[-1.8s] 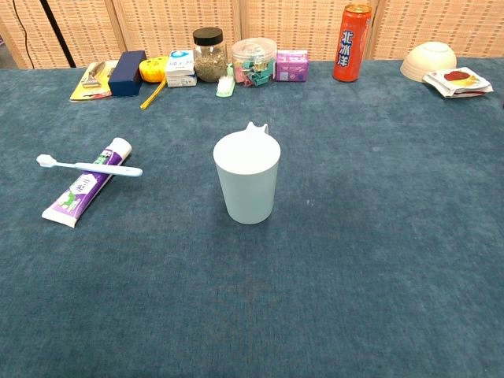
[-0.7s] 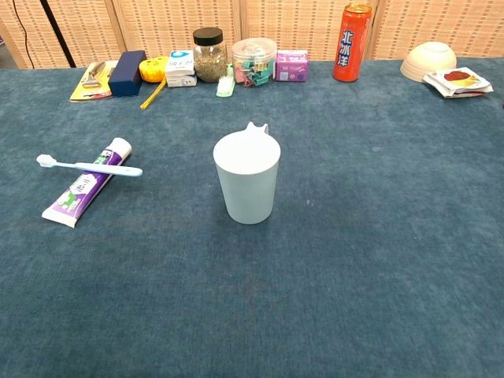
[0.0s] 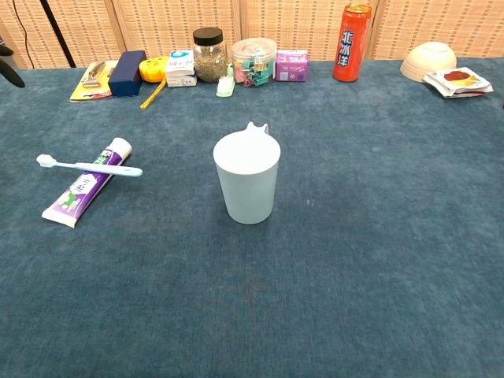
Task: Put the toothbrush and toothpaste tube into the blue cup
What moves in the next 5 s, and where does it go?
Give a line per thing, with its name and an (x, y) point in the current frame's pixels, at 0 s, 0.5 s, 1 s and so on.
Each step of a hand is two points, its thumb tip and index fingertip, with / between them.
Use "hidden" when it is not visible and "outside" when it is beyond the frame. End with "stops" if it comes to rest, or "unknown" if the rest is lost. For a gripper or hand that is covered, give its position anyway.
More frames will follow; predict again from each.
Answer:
light blue toothbrush: (90, 167) (90, 167) (90, 167) (90, 167) (90, 167) (92, 167) (95, 166) (92, 155) (99, 111) (130, 61) (189, 44)
five-fingered robot hand: (0, 115)/(23, 86) (39, 149)/(58, 119) (57, 158)/(73, 133) (74, 165)/(87, 146) (87, 168)/(98, 153) (94, 171)/(102, 160) (96, 171)/(104, 162) (91, 160)/(99, 152) (98, 116)/(107, 106) (126, 69)/(135, 54) (184, 52)/(194, 34)

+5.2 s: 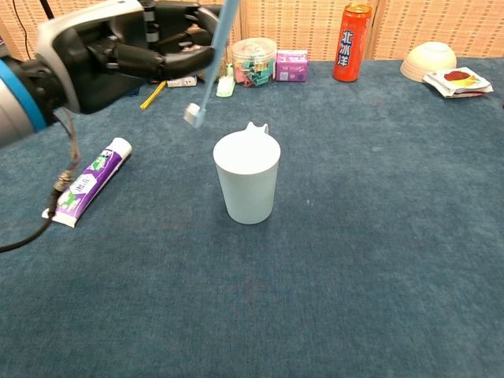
light blue toothbrush: (217, 46) (257, 71) (285, 82) (270, 158) stops
purple toothpaste tube: (87, 183) (87, 183) (87, 183) (87, 183) (87, 183) (87, 183) (87, 183) (87, 183) (87, 183) (92, 183) (116, 180)
five-fingered robot hand: (213, 52)/(222, 35) (250, 83)/(257, 68) (280, 94)/(285, 80) (273, 87)/(274, 28) (147, 106)/(169, 33) (57, 132)/(97, 62) (48, 165)/(99, 112) (69, 179)/(122, 132) (69, 183)/(123, 138) (77, 188)/(134, 147) (104, 190)/(160, 149)

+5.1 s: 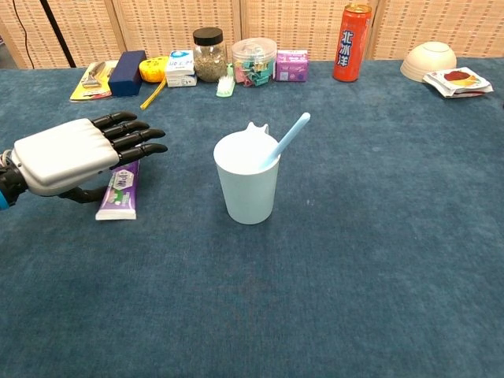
purple toothpaste tube: (123, 179) (137, 180) (126, 176) (122, 117) (126, 60) (172, 54) (232, 77) (252, 99) (252, 126) (252, 146) (252, 146)
five-fingered robot hand: (112, 190)/(167, 149) (128, 193)/(165, 177) (126, 191)/(145, 178) (123, 133)/(134, 111) (129, 67)/(142, 52) (176, 53)/(193, 37) (236, 79)/(246, 56) (256, 103)/(266, 77) (250, 104)/(263, 66) (195, 81)/(204, 33) (121, 57)/(121, 8)

